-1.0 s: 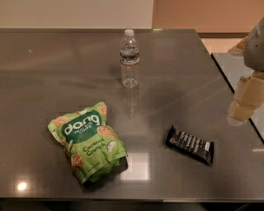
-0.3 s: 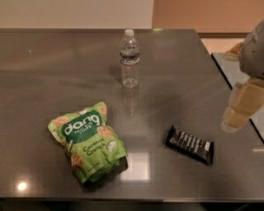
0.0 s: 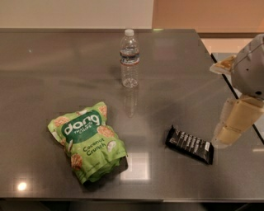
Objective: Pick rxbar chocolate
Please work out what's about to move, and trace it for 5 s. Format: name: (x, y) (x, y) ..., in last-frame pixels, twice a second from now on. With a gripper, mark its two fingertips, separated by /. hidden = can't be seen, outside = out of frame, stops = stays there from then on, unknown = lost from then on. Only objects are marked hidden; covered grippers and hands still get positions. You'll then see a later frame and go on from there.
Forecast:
black rxbar chocolate bar: (190, 145) (190, 145) (190, 145) (190, 145) (190, 145) (190, 145) (190, 145) (192, 148) (192, 146) (194, 134) (197, 120)
robot gripper: (211, 69)/(218, 145) (196, 88)/(200, 163) (188, 103)/(189, 174) (187, 108)/(187, 176) (186, 111)/(184, 177) (184, 116)/(183, 172) (181, 129)/(179, 157) (180, 134)/(179, 152) (181, 132)/(180, 150) (182, 126)/(183, 132) (184, 112)/(185, 116)

